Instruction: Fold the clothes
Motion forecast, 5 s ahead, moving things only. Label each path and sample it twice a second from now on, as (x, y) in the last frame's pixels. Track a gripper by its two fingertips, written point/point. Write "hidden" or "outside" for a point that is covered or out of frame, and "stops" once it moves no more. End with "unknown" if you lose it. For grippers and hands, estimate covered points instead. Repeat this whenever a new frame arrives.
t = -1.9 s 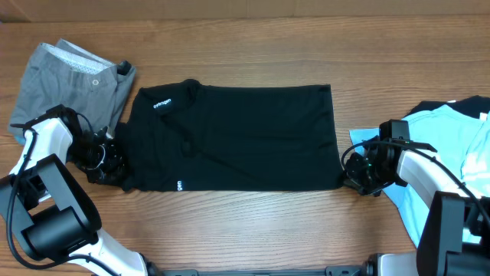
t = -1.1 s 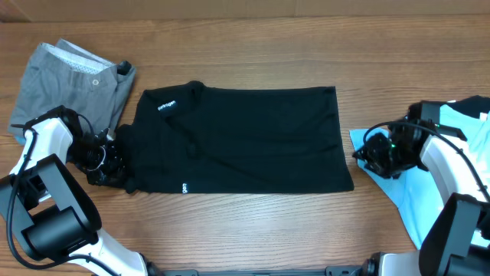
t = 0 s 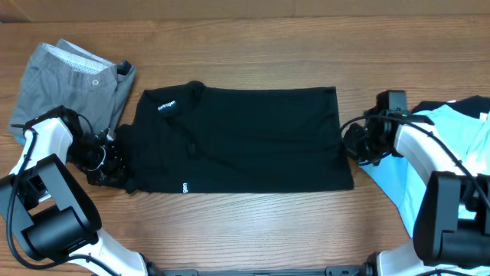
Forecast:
black shirt: (237, 140) (236, 139) (242, 143) (248, 146) stops
robot's left gripper: (134, 174)/(134, 174) (132, 176)/(135, 174) (127, 169)/(135, 163) (139, 152)/(149, 148) (173, 131)/(191, 132) (208, 146)/(214, 148) (209, 150)/(209, 150) (196, 147)/(209, 150) (206, 156)/(208, 156) (214, 139)/(215, 139) (226, 141)/(238, 143)
robot's right gripper: (342, 153)/(342, 153) (347, 142)/(359, 149) (344, 168)/(361, 178) (359, 193)/(359, 193) (364, 183)/(376, 193) (364, 171)/(381, 184) (364, 168)/(382, 182) stops

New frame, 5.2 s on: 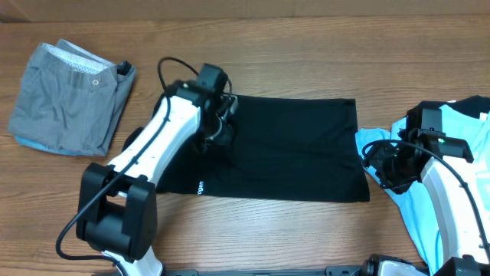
black shirt: (250, 147) (250, 146) (250, 146) (250, 146) (250, 146) (250, 146) (250, 146) (250, 146) (250, 147) (248, 151) (244, 164)
robot's left gripper: (219, 143)/(230, 144) (200, 81)/(221, 85) (208, 87)/(218, 90) (203, 88)/(219, 94) (207, 93)/(217, 98) (207, 101)/(208, 101) (202, 93)/(203, 93) (202, 96)/(202, 97) (192, 95)/(192, 95) (185, 115)/(188, 116) (189, 157)/(190, 158)
robot's right gripper: (361, 164)/(381, 180) (355, 127)/(374, 140) (357, 110)/(377, 123) (353, 109)/(372, 123) (357, 88)/(377, 101) (361, 79)/(379, 90) (343, 100)/(360, 110) (335, 103)/(344, 106) (347, 101)/(347, 101) (352, 113)/(352, 113) (363, 158)/(364, 158)

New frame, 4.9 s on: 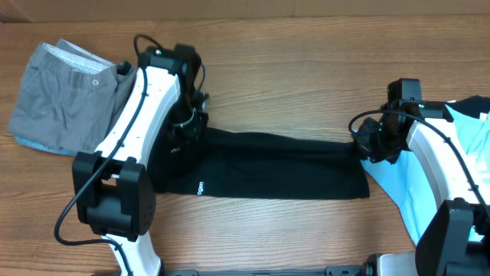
robot's left gripper: (189, 145)/(191, 146) (186, 179)/(188, 180) (184, 180)/(189, 181) (178, 178)/(191, 180) (162, 172)/(176, 171) (160, 154)/(178, 152) (164, 168)/(182, 166) (179, 179)/(179, 179) (187, 172)/(201, 171) (191, 183)/(202, 184) (143, 155)/(170, 145)
robot's right gripper: (360, 151)/(361, 151) (364, 170)/(366, 172) (359, 170)/(372, 177) (355, 180)/(356, 181) (373, 183)/(376, 185) (356, 167)/(375, 179) (346, 159)/(365, 172) stops

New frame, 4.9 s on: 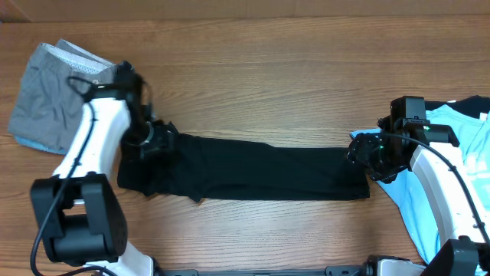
robot's left gripper: (147, 159)/(174, 150) (147, 145)/(177, 134) (181, 150)/(190, 148) (163, 166)/(173, 163) (127, 148)/(148, 140) (166, 157)/(181, 151) (164, 158)/(181, 152) (168, 156)/(170, 156) (155, 177)/(163, 175) (132, 176)/(146, 170) (136, 162)/(154, 152)
robot's right gripper: (344, 159)/(366, 171) (343, 159)/(367, 172) (343, 158)/(367, 173) (343, 158)/(368, 173) (343, 156)/(370, 172) (343, 158)/(370, 174) (342, 159)/(370, 175) (342, 159)/(370, 175) (342, 160)/(370, 176) (346, 146)/(372, 160) (348, 168)/(356, 172)

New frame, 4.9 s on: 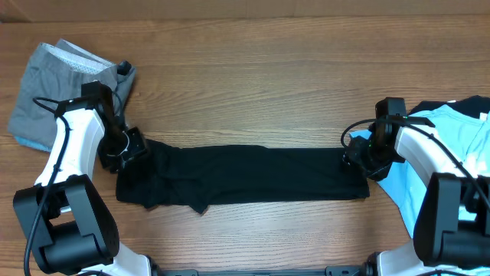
black shirt: (237, 175) (237, 175) (237, 176) (235, 177) (224, 178) (213, 178) (207, 179) (203, 179) (199, 179) (211, 176) (212, 177)
robot's left gripper: (132, 167)/(150, 158) (146, 153)/(163, 145) (139, 170)/(139, 170) (108, 160)/(120, 153) (165, 150)/(170, 149) (163, 168)/(163, 168) (148, 169)/(152, 167) (143, 152)/(157, 145) (126, 120)/(144, 114) stops
robot's right gripper: (344, 164)/(361, 174) (350, 171)/(352, 172) (353, 172)/(355, 173) (352, 167)/(364, 174) (356, 149)/(377, 161) (353, 148)/(378, 163) (342, 151)/(357, 160) (317, 173)/(339, 185) (305, 174)/(314, 178) (329, 159)/(330, 159) (340, 152)/(340, 152)

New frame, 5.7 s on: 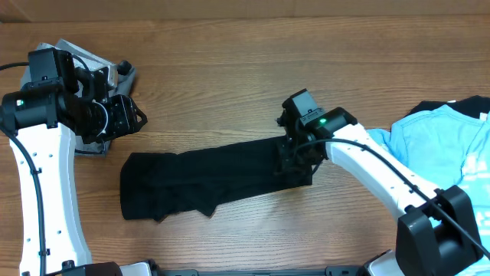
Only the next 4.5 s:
robot's right gripper: (281, 166)/(283, 166) (263, 171)/(279, 169) (287, 155)/(304, 156) (249, 157)/(254, 157) (275, 160)/(290, 161) (282, 179)/(284, 179) (292, 184)/(303, 184) (282, 157)/(287, 157) (240, 167)/(247, 168) (268, 171)/(285, 170)

